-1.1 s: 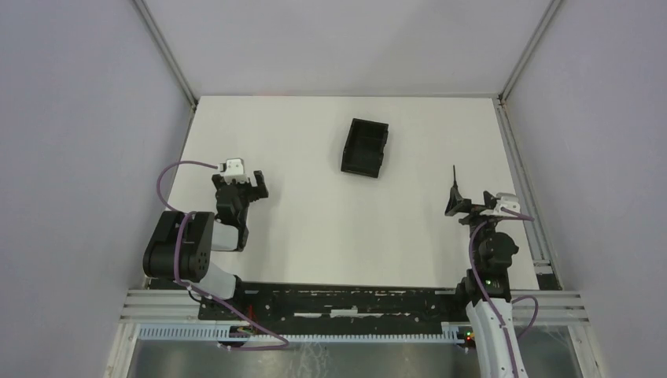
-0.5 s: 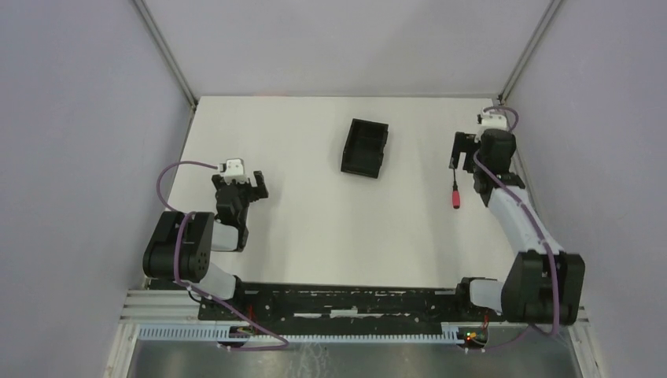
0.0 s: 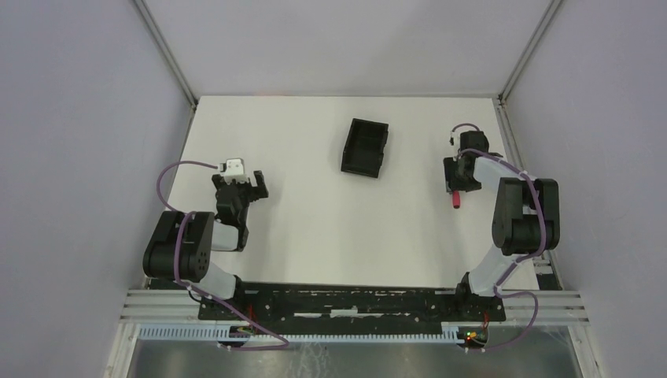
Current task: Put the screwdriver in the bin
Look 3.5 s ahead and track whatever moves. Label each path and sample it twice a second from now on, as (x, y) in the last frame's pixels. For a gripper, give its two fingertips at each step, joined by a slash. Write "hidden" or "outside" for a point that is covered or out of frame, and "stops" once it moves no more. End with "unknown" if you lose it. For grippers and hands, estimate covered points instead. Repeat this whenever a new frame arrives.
red-handled screwdriver: (455, 187) (460, 135) (399, 129) (362, 126) (362, 140) (364, 152) stops
robot's right gripper: (452, 191)/(467, 190) (462, 145)/(462, 145) (406, 137)/(407, 137) (357, 123)/(357, 123) (363, 142)/(368, 140) (358, 132)/(379, 127) (393, 136)/(424, 127) (414, 192)/(443, 186)

